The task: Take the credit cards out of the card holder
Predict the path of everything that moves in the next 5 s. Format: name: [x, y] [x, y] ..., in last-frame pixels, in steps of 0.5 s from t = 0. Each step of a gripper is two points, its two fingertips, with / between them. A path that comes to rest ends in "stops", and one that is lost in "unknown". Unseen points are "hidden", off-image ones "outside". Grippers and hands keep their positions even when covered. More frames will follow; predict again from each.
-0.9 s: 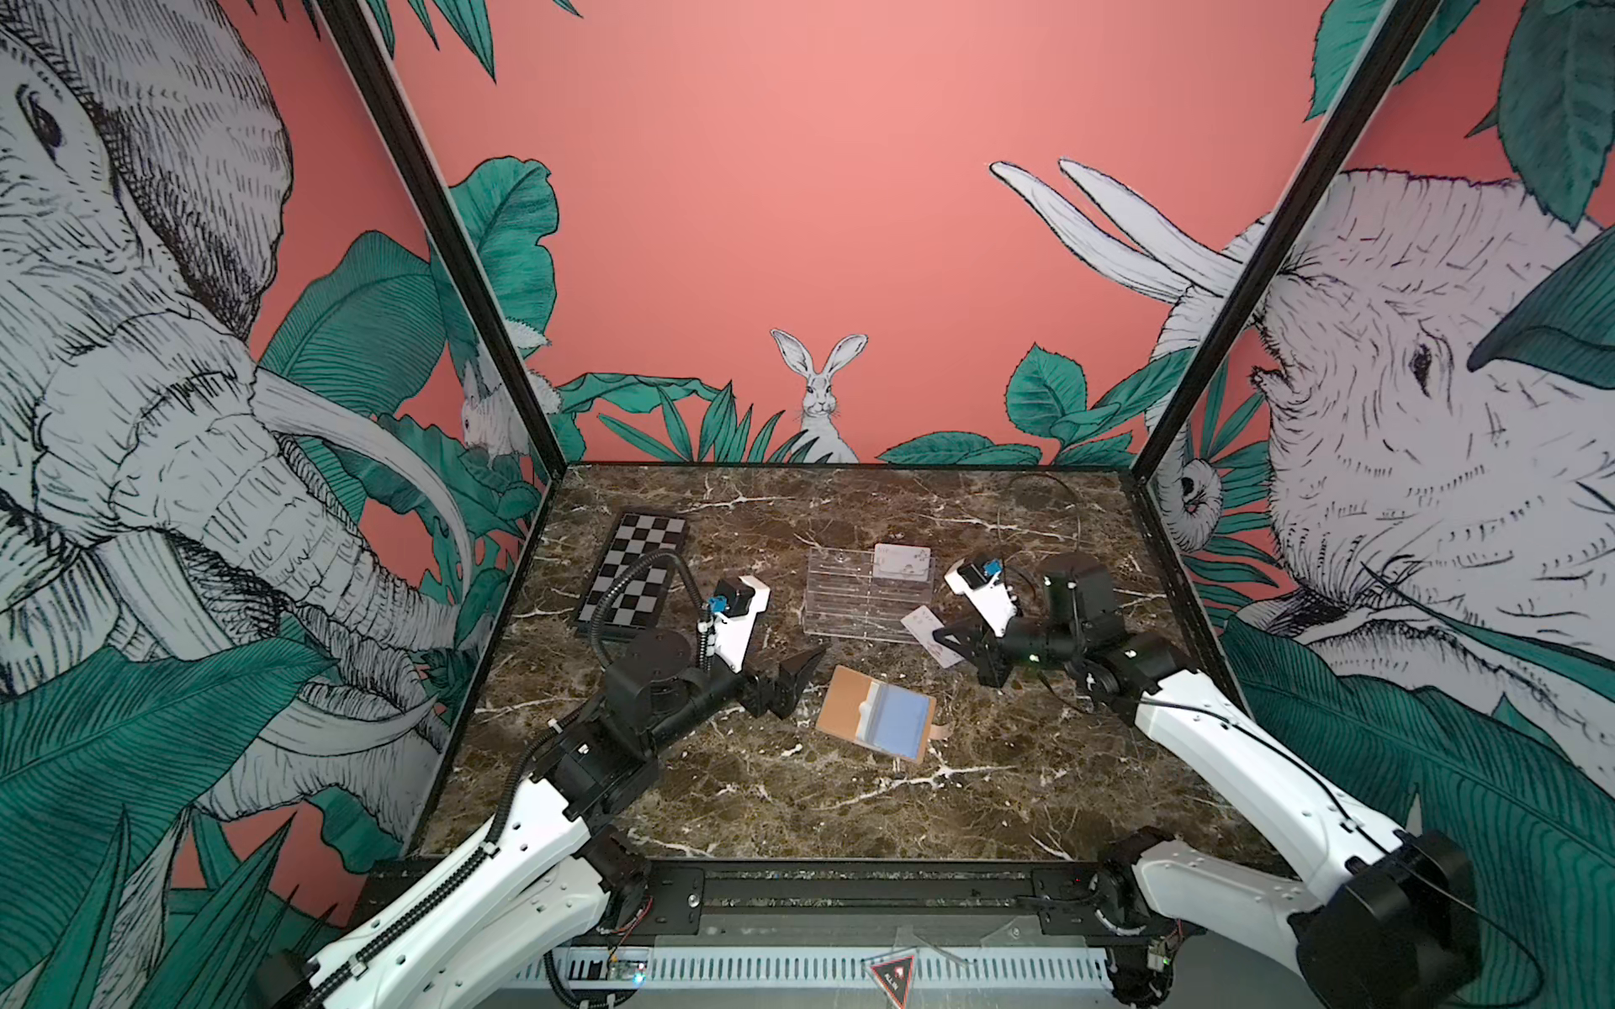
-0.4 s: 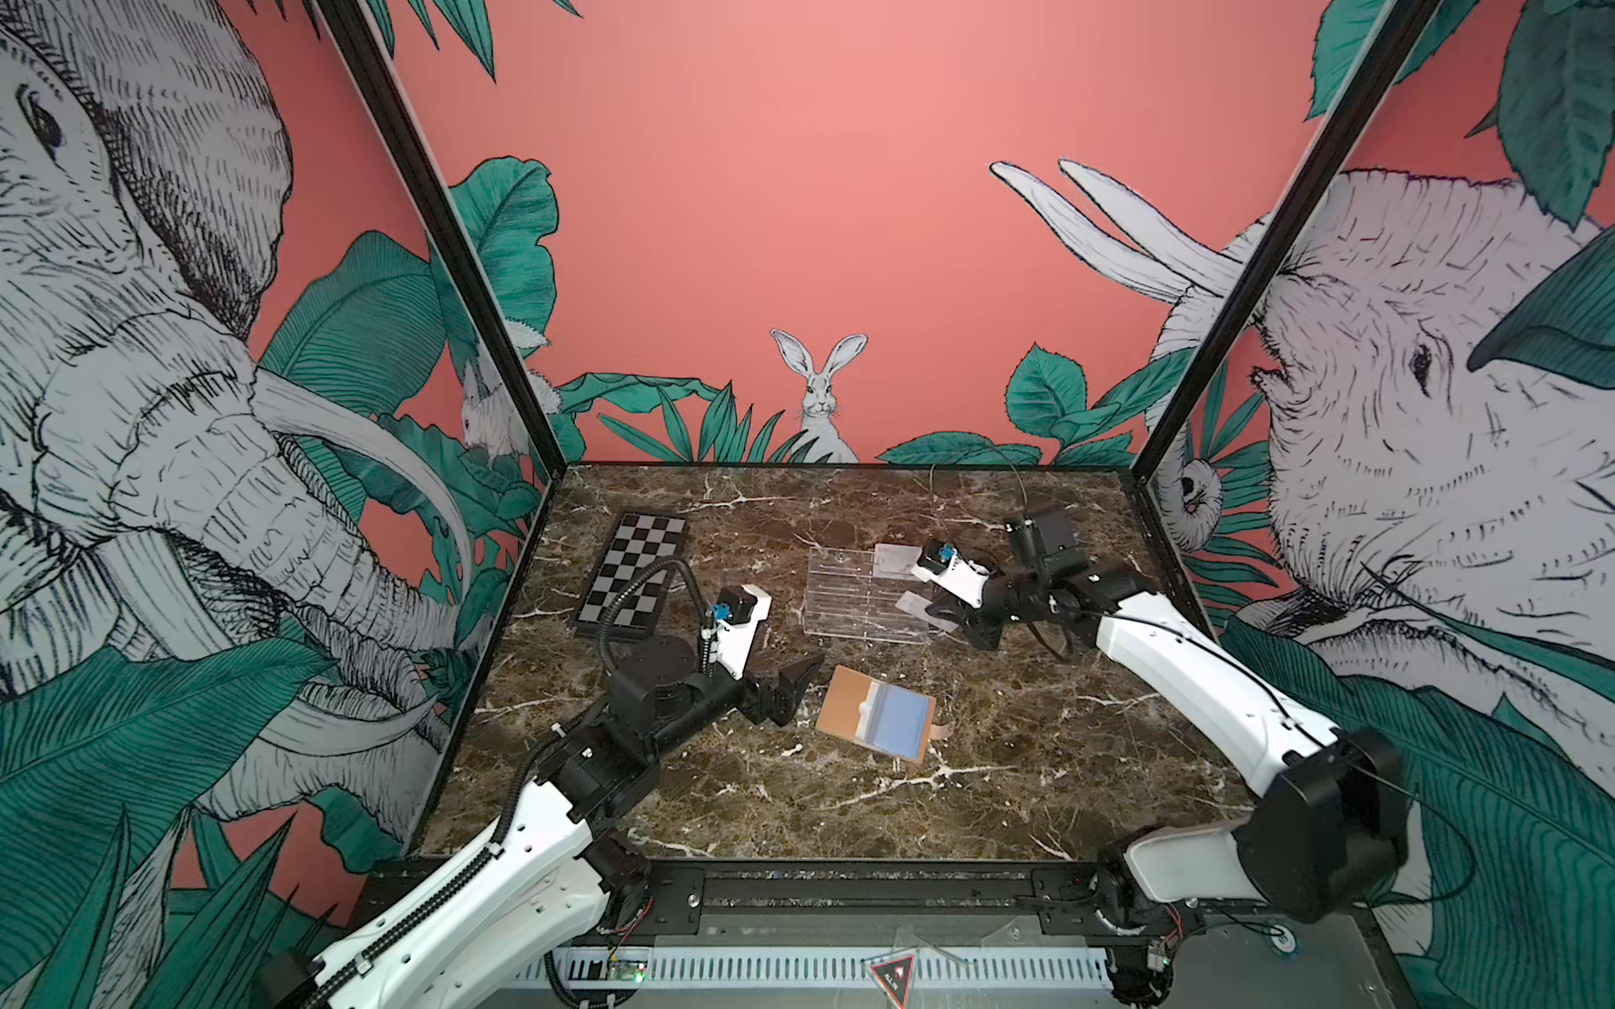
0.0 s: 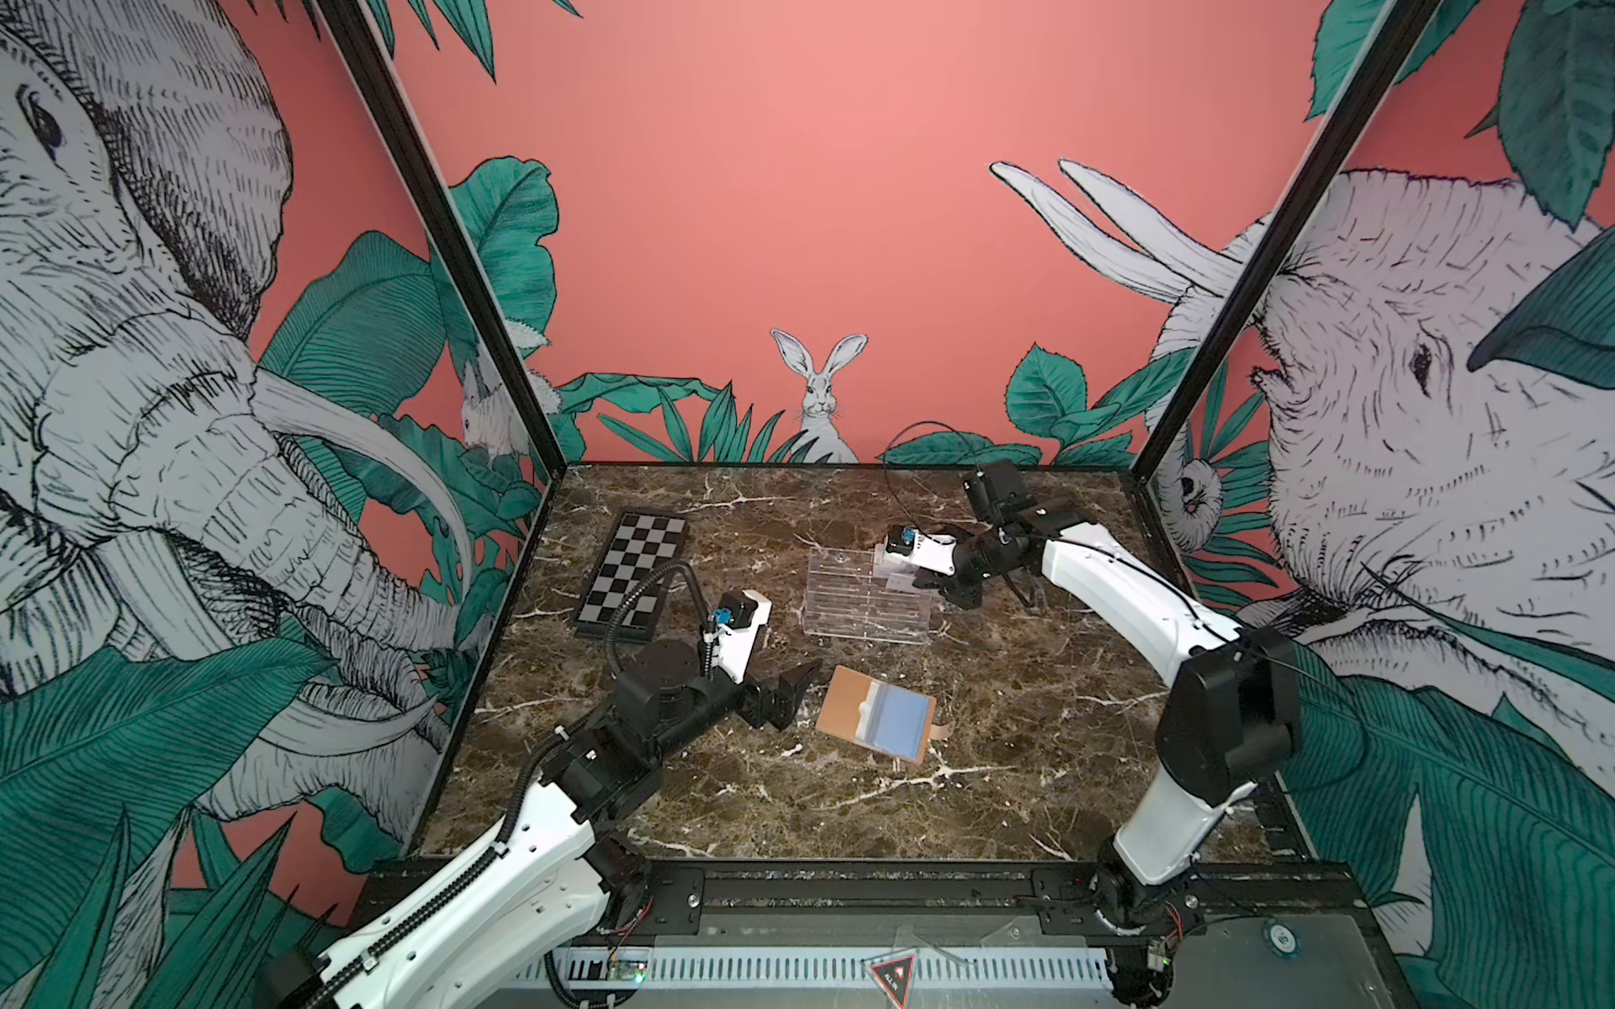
robot's left gripper: [768, 624]/[820, 662] [777, 626]/[828, 663] [778, 623]/[830, 659] [778, 623]/[830, 659] [780, 625]/[831, 661] [778, 626]/[829, 661] [776, 627]/[828, 662] [775, 628]/[827, 661] [768, 626]/[822, 657] [750, 624]/[807, 650] [707, 610]/[771, 624]
robot's right gripper: [915, 584]/[915, 583] [917, 550]/[917, 550] [908, 545]/[908, 544] [903, 544]/[903, 543] [900, 542]/[900, 542] [900, 545]/[900, 545] [895, 539]/[896, 530] [894, 514]/[899, 490] [943, 490]/[980, 466] [1008, 541]/[1065, 538] [1053, 609]/[1118, 616]

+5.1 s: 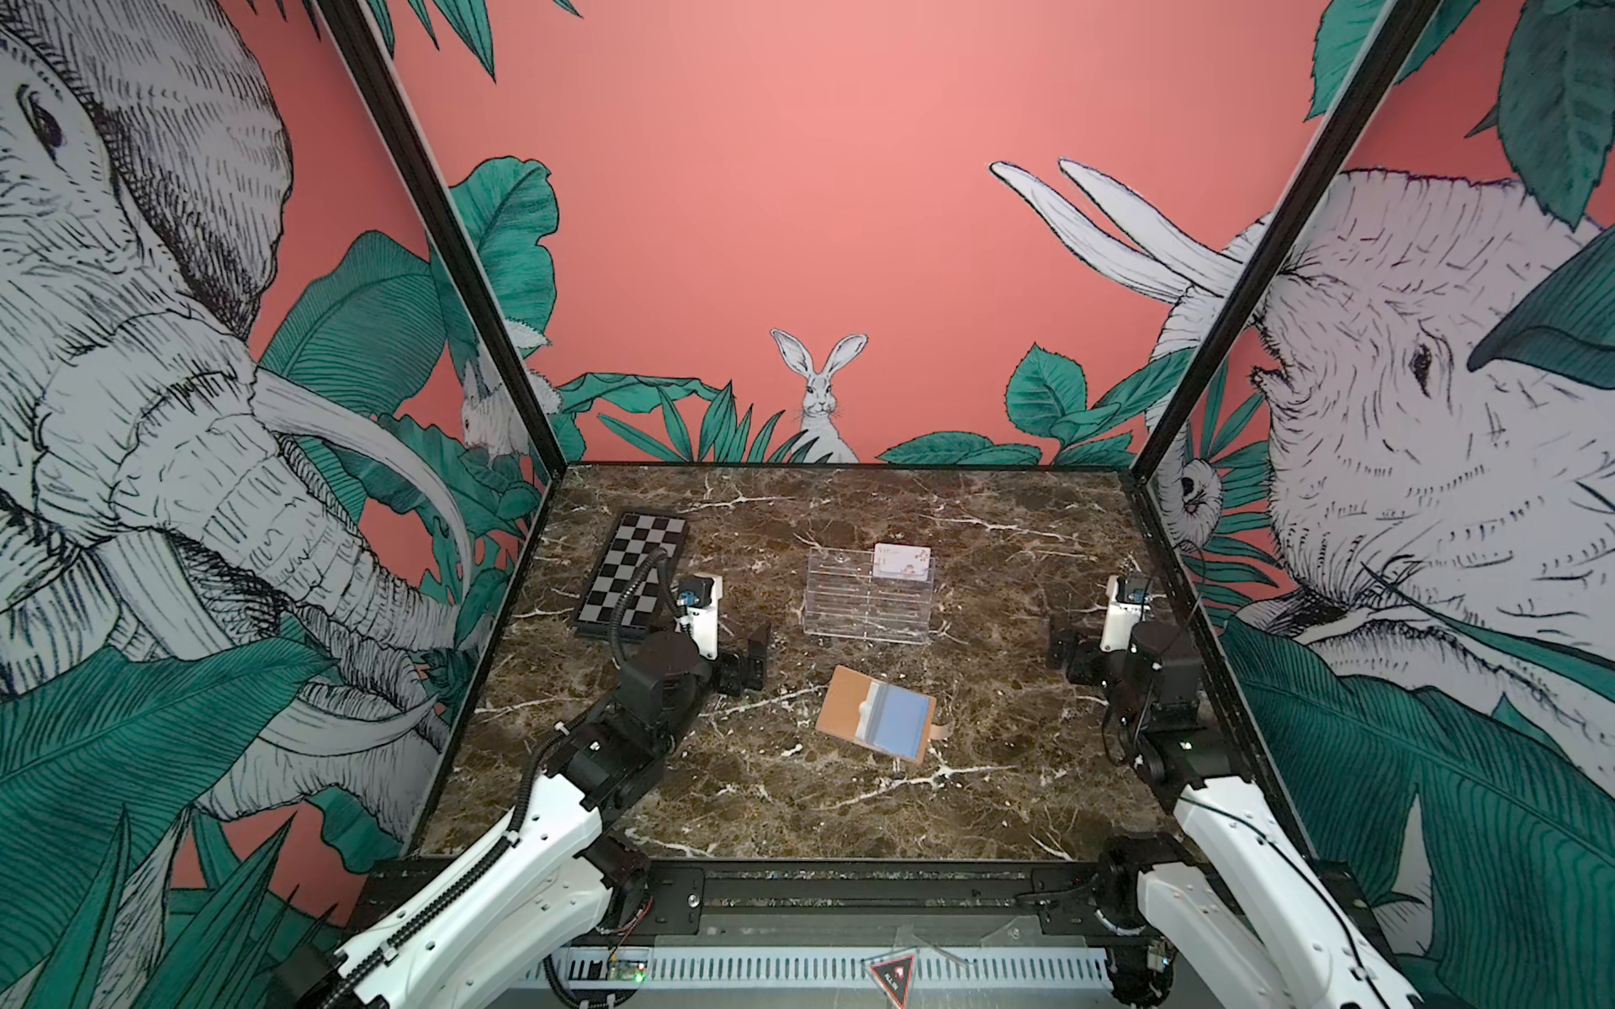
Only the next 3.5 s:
robot's left gripper: [701, 610]/[765, 621] [640, 601]/[707, 603] [594, 615]/[659, 613] [620, 610]/[681, 614] [629, 604]/[689, 609] [637, 589]/[696, 597] stops

